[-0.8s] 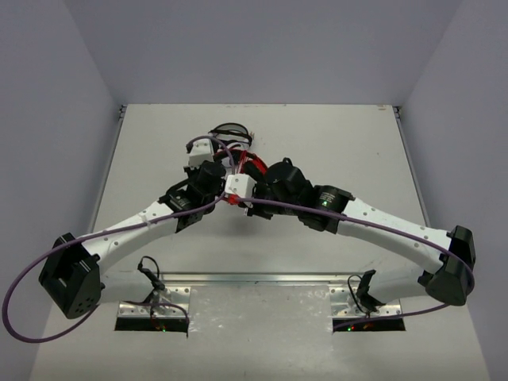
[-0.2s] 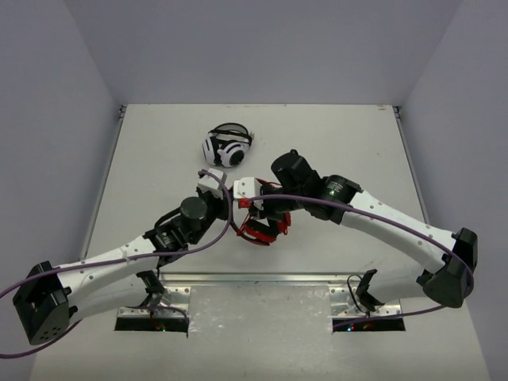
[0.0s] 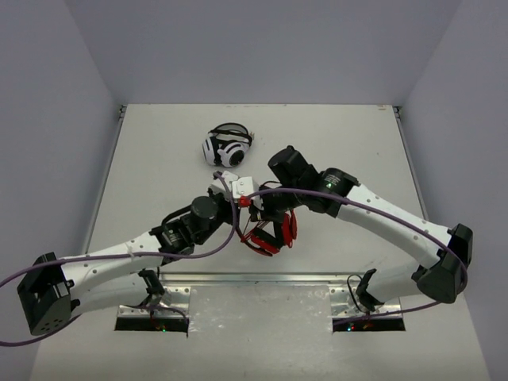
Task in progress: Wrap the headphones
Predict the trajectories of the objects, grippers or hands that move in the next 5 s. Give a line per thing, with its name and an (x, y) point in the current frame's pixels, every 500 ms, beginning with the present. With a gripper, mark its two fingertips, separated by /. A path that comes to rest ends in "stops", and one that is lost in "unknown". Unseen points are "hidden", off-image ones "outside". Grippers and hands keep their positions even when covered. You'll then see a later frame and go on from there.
red headphones with cable: (266, 224) (269, 237) (258, 245) (255, 241) (256, 238) (254, 236) (253, 234) (252, 231) (244, 223) (228, 217) (221, 211)
robot's left gripper: (244, 198)/(245, 198) (250, 210)/(251, 210) (240, 218)/(241, 218) (241, 212)/(241, 212) (240, 210)/(240, 211) (237, 210)/(238, 211) (237, 208)/(238, 209) (238, 205)/(238, 206) (238, 198)/(238, 199) (227, 192)/(227, 192) (218, 190)/(218, 191)
robot's right gripper: (252, 219)/(252, 219) (261, 220)/(261, 220) (262, 223)/(262, 222) (270, 224)/(269, 224) (279, 221)/(279, 221) (281, 230)/(281, 228) (287, 228)/(288, 225) (312, 210)/(321, 204) (315, 203)/(331, 198) (305, 210)/(326, 200) (299, 217)/(318, 203)

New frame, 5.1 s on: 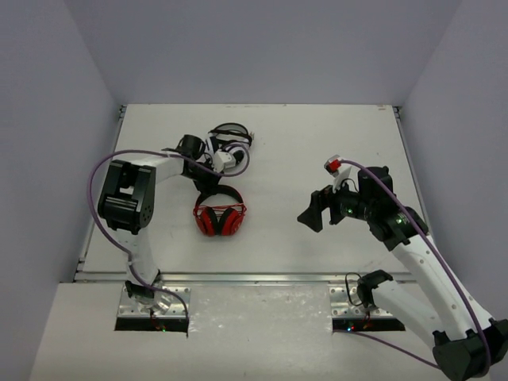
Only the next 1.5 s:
robot's left gripper: (218, 191)/(218, 192) (210, 176)/(222, 192) (181, 147)/(207, 157) (118, 183)/(149, 171)
robot's right gripper: (299, 217)/(318, 203) (299, 217)/(318, 202) (308, 208)/(331, 197) (345, 205)/(377, 202)

